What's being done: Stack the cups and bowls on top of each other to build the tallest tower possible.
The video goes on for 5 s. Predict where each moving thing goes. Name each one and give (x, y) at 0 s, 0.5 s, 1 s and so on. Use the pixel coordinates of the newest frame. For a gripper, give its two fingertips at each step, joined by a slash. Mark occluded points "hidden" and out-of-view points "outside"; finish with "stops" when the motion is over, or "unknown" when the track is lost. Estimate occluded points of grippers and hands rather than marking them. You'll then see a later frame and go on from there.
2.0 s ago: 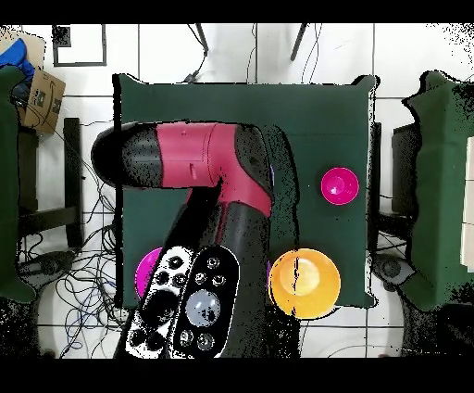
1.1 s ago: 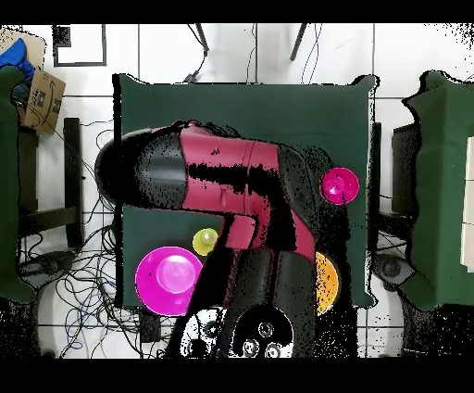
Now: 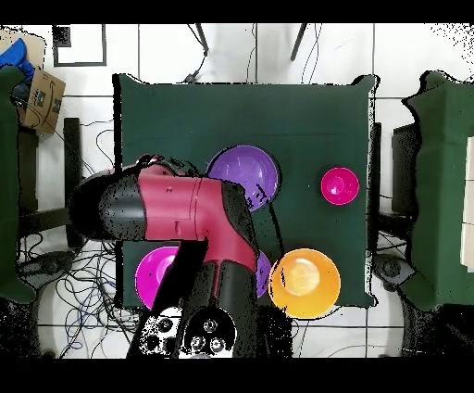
gripper: (179, 162)/(196, 171) (176, 169)/(192, 176) (176, 175)/(190, 182) (181, 187)/(195, 194) (178, 207)/(191, 215) (180, 221)/(192, 229) (180, 216)/(193, 225) (174, 207)/(187, 217) (168, 202)/(180, 213) (163, 209)/(175, 219) (167, 226)/(177, 237)

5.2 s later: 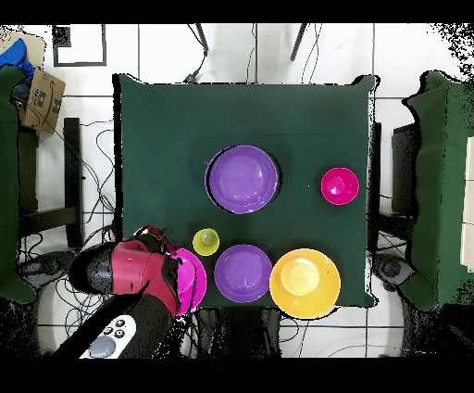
gripper: (170, 231)/(180, 241) (169, 231)/(178, 242) (164, 230)/(174, 241) (156, 230)/(166, 241) (152, 240)/(162, 250) (155, 262)/(166, 271) (165, 257)/(175, 266) (168, 251)/(178, 260) (163, 263)/(172, 272) (154, 260)/(164, 269) (144, 248)/(155, 256)

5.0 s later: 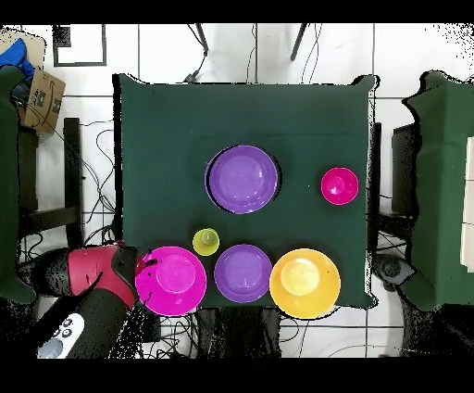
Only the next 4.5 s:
gripper: (143, 246)/(154, 255) (134, 236)/(145, 244) (131, 236)/(142, 243) (140, 238)/(151, 245) (154, 238)/(163, 246) (161, 238)/(170, 246) (161, 238)/(171, 245) (156, 237)/(166, 244) (155, 233)/(165, 241) (155, 231)/(166, 239)

